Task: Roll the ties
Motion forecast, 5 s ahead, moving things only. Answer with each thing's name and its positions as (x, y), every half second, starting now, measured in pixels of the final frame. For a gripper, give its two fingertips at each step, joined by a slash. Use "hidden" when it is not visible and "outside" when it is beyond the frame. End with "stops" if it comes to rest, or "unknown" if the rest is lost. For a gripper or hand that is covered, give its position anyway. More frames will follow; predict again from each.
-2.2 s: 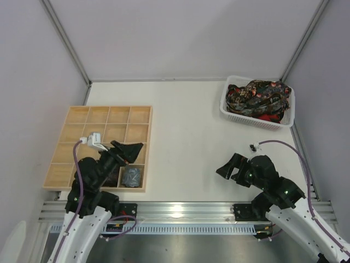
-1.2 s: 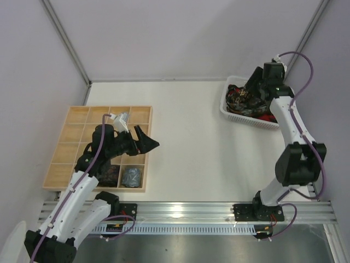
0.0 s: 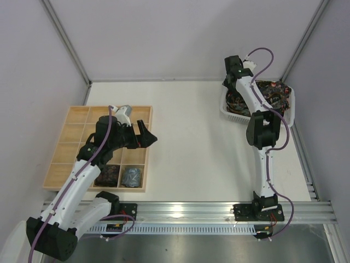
brown floral tie: (241, 99) (241, 99) (240, 98) (246, 84) (236, 77) (227, 98) (227, 133) (219, 148) (202, 149) (196, 138) (177, 122)
robot's left gripper: (141, 139)/(156, 138) (140, 139)/(155, 138) (139, 140)/(155, 139) (143, 135)/(157, 134) (145, 134)/(155, 132) (142, 133)/(149, 134) (168, 110)/(183, 113) (199, 109)/(214, 117) (207, 116)/(213, 131) (214, 123)/(214, 123) (178, 92)/(178, 92)
robot's right gripper: (231, 87)/(241, 93) (231, 89)/(239, 95) (233, 89)/(233, 89) (247, 42)/(247, 42) outside (246, 39)/(246, 39) (230, 86)/(230, 86) (215, 102)/(215, 102) (206, 103)/(206, 103) (205, 99)/(206, 99) (217, 93)/(224, 101)

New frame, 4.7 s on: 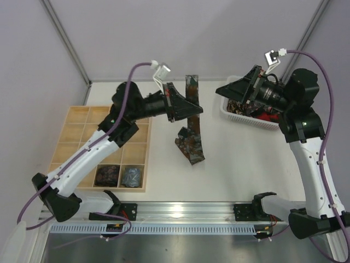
brown floral tie: (192, 130) (163, 114) (167, 121) (173, 125) (174, 120) (182, 146) (208, 165) (219, 173) (223, 171) stops
robot's left gripper: (202, 108)/(202, 108) (168, 100)/(168, 100) (173, 104)/(173, 104) (178, 98)/(178, 98) (180, 98)/(180, 98) (178, 127)/(178, 127) (191, 164)/(191, 164) (188, 179)/(188, 179) (189, 182)/(189, 182) (187, 180)/(187, 180) (188, 178)/(188, 178)
robot's right gripper: (216, 90)/(221, 93) (202, 130)/(211, 145) (188, 159)/(195, 180) (183, 163)/(191, 184) (172, 164)/(175, 172) (213, 126)/(213, 126) (234, 137)/(234, 137) (239, 150)/(240, 151) (242, 165)/(248, 180) (231, 155)/(237, 160) (242, 158)/(245, 161)

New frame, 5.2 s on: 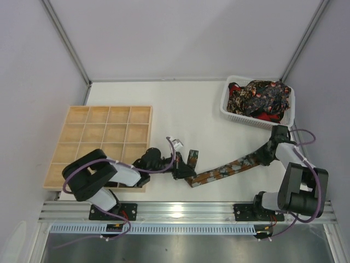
brown floral tie: (228, 170) (234, 166) (233, 165) (225, 164) (225, 166) (225, 167) (229, 166) (234, 164) stops
robot's left gripper: (196, 172)/(196, 172) (198, 150)/(200, 152) (180, 145)/(189, 152) (176, 143)/(178, 143) (174, 161)/(176, 161) (156, 154)/(167, 153) (153, 148)/(165, 148) (146, 158)/(159, 158) (151, 160)/(158, 159) (151, 169)/(160, 167) (154, 170)/(163, 168)
robot's right gripper: (255, 158)/(258, 162) (262, 159)/(265, 164) (262, 158)/(264, 163) (261, 156)/(264, 161) (255, 156)/(260, 162) (224, 147)/(231, 151) (245, 160)/(251, 164) (226, 143)/(236, 147) (187, 160)/(188, 160) (180, 160)/(181, 161) (178, 161)/(179, 162)

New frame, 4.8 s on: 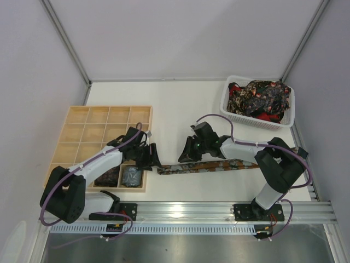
robot's left gripper: (152, 169)/(161, 167) (154, 171)/(163, 170) (155, 171)/(164, 169) (155, 170)/(164, 169) (158, 169)/(163, 168) (163, 166)/(163, 166) (176, 165)/(176, 165) (177, 165)/(177, 165) (177, 166)/(177, 166) (174, 167)/(174, 167) (174, 166)/(174, 166)
robot's right gripper: (179, 160)/(180, 161) (177, 162)/(178, 162) (179, 163)/(179, 163) (176, 166)/(176, 166) (176, 168)/(176, 168) (175, 168)/(175, 168) (173, 170)/(173, 170) (176, 171)/(176, 171) (181, 169)/(181, 169) (175, 166)/(175, 166) (176, 164)/(176, 164)

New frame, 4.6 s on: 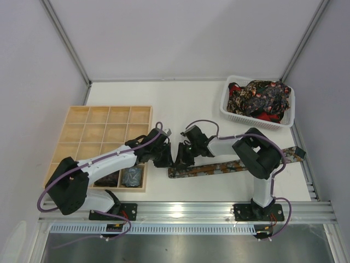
robot's left gripper: (174, 167)/(174, 167) (174, 167)/(174, 167) (174, 171)/(174, 171) (179, 172)/(179, 172) (180, 171)/(183, 171) (180, 173)/(183, 173) (181, 172)/(184, 173) (181, 174)/(184, 174) (175, 161)/(187, 167) (170, 167)/(181, 180) (178, 172)/(185, 183)
robot's right gripper: (173, 168)/(173, 169) (177, 160)/(178, 160) (181, 174)/(181, 174) (183, 174)/(183, 174) (189, 166)/(189, 166) (184, 164)/(184, 164) (182, 168)/(182, 168) (181, 172)/(181, 172) (183, 175)/(183, 175) stops

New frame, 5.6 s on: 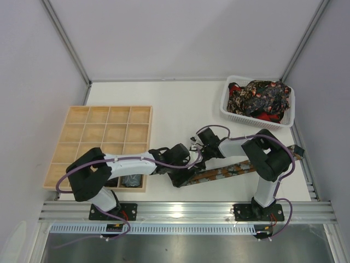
robot's left gripper: (177, 172)/(185, 184) (177, 174)/(184, 185) (180, 177)/(185, 185) (181, 178)/(184, 184) (179, 174)/(188, 188) (171, 167)/(179, 174) (180, 181)/(181, 181) (183, 182)/(184, 182) stops
robot's right gripper: (183, 174)/(183, 174) (184, 174)/(184, 174) (183, 172)/(183, 172) (183, 177)/(183, 177) (184, 179)/(184, 179) (184, 179)/(184, 179) (187, 177)/(187, 177) (187, 177)/(187, 177) (186, 171)/(186, 171) (192, 176)/(192, 176) (191, 178)/(191, 178)

